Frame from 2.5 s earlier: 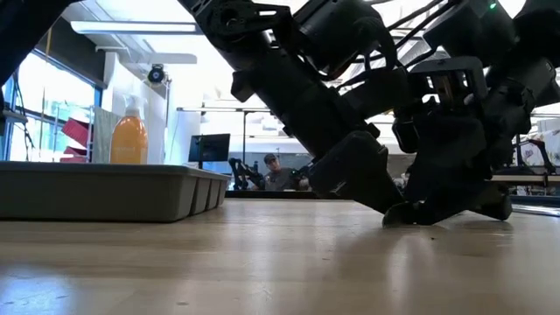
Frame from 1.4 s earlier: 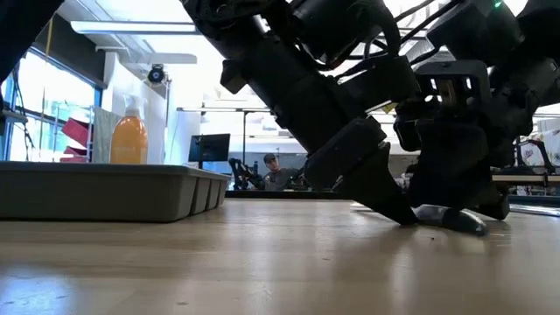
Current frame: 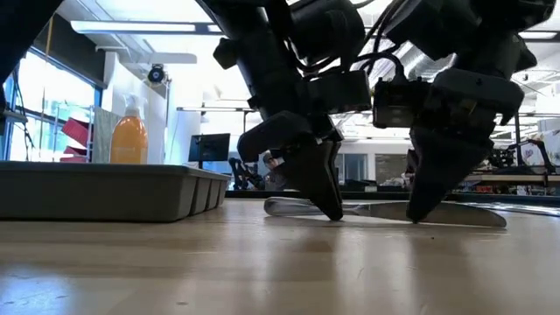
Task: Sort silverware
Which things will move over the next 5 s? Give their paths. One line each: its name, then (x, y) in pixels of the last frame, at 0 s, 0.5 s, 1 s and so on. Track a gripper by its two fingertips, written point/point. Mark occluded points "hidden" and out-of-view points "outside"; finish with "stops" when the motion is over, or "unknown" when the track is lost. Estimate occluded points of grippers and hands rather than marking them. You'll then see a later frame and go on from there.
silver table knife: (520, 209) (520, 209) (520, 209) (520, 209) (520, 209) (520, 209) (520, 209) (517, 210) (496, 213) (463, 216) (459, 217)
robot's left gripper: (332, 224)/(332, 224) (279, 138)/(279, 138) (100, 96)/(100, 96) (24, 177)/(23, 177) (47, 163)/(28, 163) (109, 106)/(99, 108) (145, 65)/(138, 60) (186, 33)/(181, 25) (283, 59)/(282, 54) (363, 155)/(363, 158) (361, 212)/(362, 217)
robot's right gripper: (417, 221)/(416, 222) (438, 115)/(423, 135) (446, 26)/(432, 50) (411, 35)/(407, 54) (405, 39)/(402, 56) (453, 87)/(448, 85) (487, 136)/(498, 131) (506, 199)/(526, 196) (462, 205)/(481, 211) (443, 163)/(453, 183) (436, 207)/(451, 218)

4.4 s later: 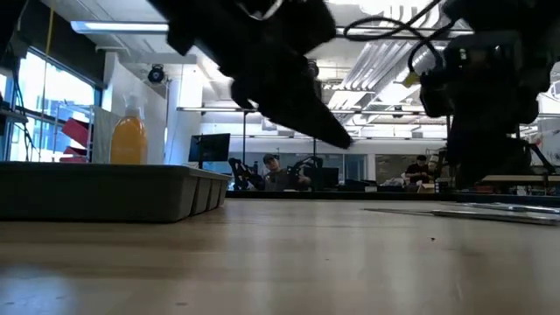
silver table knife: (463, 216) (463, 216) (443, 219) (443, 220) (446, 219) (442, 218) (428, 213) (421, 195) (401, 163) (391, 155) (321, 116)
robot's left gripper: (350, 141)/(350, 141) (364, 208)/(365, 213) (360, 217)/(360, 222) (352, 184)/(351, 189) (346, 230)/(346, 231) (355, 237)/(355, 237) (355, 216)/(355, 216) (343, 195)/(343, 195) (390, 167)/(391, 166) (394, 146)/(401, 135) (397, 146)/(397, 145)
robot's right gripper: (448, 163)/(457, 185) (443, 199)/(458, 209) (404, 183)/(415, 200) (394, 204)/(407, 216) (372, 204)/(386, 221) (362, 214)/(374, 232) (374, 231)/(375, 232) (359, 178)/(359, 178) (358, 123)/(358, 123) (352, 112)/(352, 112) (353, 110)/(353, 110)

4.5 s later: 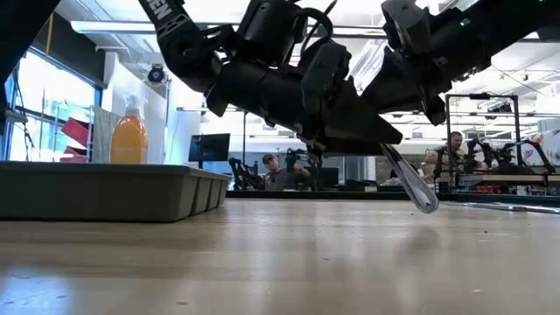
silver table knife: (390, 154) (316, 113) (242, 72) (203, 50) hidden hidden hidden hidden hidden hidden hidden
robot's left gripper: (394, 146)/(401, 136) (396, 144)/(396, 144) (307, 70)/(307, 70) (114, 93)/(114, 93) (53, 164)/(52, 164) (37, 166)/(24, 168) (131, 86)/(128, 90) (197, 36)/(196, 33) (196, 47)/(195, 46) stops
robot's right gripper: (352, 112)/(352, 112) (353, 109)/(353, 109) outside/(373, 26) (376, 2)/(377, 30) (375, 17)/(377, 43) (376, 21)/(379, 46) (406, 122)/(419, 131) (442, 173)/(460, 172) (453, 199)/(453, 199) (467, 200)/(467, 200) (478, 202)/(478, 202)

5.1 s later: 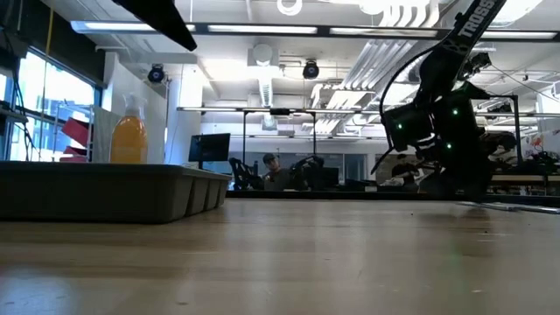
silver table knife: (486, 206) (485, 207) (484, 207) (476, 209) (438, 210) (404, 211) (387, 211) (370, 212) (371, 211) stops
robot's left gripper: (196, 47)/(196, 46) (215, 48)/(214, 46) (220, 81)/(219, 82) (225, 78)/(224, 79) (253, 71)/(253, 70) (340, 128)/(340, 128) (348, 205)/(348, 205) (332, 225)/(332, 225) (332, 233)/(332, 233) (338, 227)/(338, 227) (364, 222)/(364, 222)
robot's right gripper: (479, 203)/(480, 203) (480, 204)/(480, 204) (494, 203)/(494, 203) (459, 205)/(459, 205) (412, 183)/(412, 183) (460, 227)/(460, 227) (445, 221)/(445, 221) (400, 208)/(400, 208) (379, 201)/(379, 201) (383, 187)/(393, 193) (372, 200)/(387, 216)

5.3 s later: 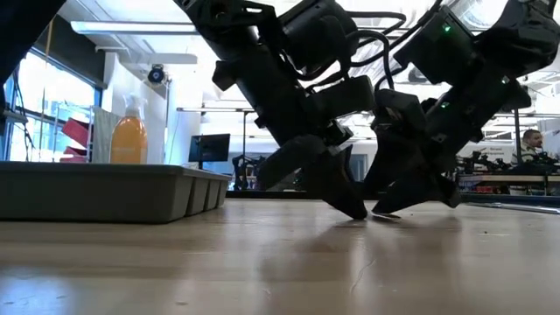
silver table knife: (369, 212) (365, 212) (363, 212) (349, 211) (333, 212) (344, 210) (348, 208) (343, 208) (327, 197) (270, 147) (212, 97)
robot's left gripper: (362, 223)/(362, 223) (360, 235)/(360, 235) (360, 228)/(360, 228) (368, 224)/(368, 224) (366, 228)/(366, 228) (358, 231)/(358, 231) (358, 241)/(358, 241) (326, 211)/(326, 211) (317, 203)/(311, 212) (306, 217)/(306, 218) (238, 115)/(238, 115)
robot's right gripper: (362, 212)/(376, 226) (359, 207)/(370, 222) (372, 199)/(382, 217) (356, 179)/(365, 199) (361, 182)/(364, 197) (377, 209)/(384, 222) (367, 217)/(373, 231) (384, 239)/(384, 239) (382, 238)/(382, 238) (381, 202)/(380, 207) (371, 29)/(370, 47)

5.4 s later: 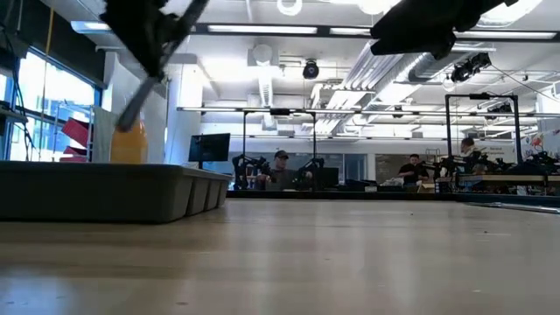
silver table knife: (166, 57) (66, 108) (68, 163) hidden hidden hidden hidden hidden hidden hidden hidden
silver table knife: (516, 207) (516, 207) (516, 207) (516, 207) (516, 207) (516, 207) (517, 207) (518, 207) (501, 208) (477, 208) (471, 209)
robot's left gripper: (161, 75)/(161, 75) (54, 126)/(54, 126) (36, 169)/(30, 169) (79, 131)/(67, 132) (203, 64)/(201, 64) (212, 58)/(211, 57) stops
robot's right gripper: (372, 35)/(372, 50) (369, 41)/(370, 56) (369, 42)/(371, 57) (375, 86)/(382, 95) (471, 169)/(480, 166) (527, 190)/(527, 190) (523, 210)/(523, 210) (530, 189)/(530, 189) (558, 211)/(558, 211) (488, 205)/(488, 205) (439, 206)/(440, 205)

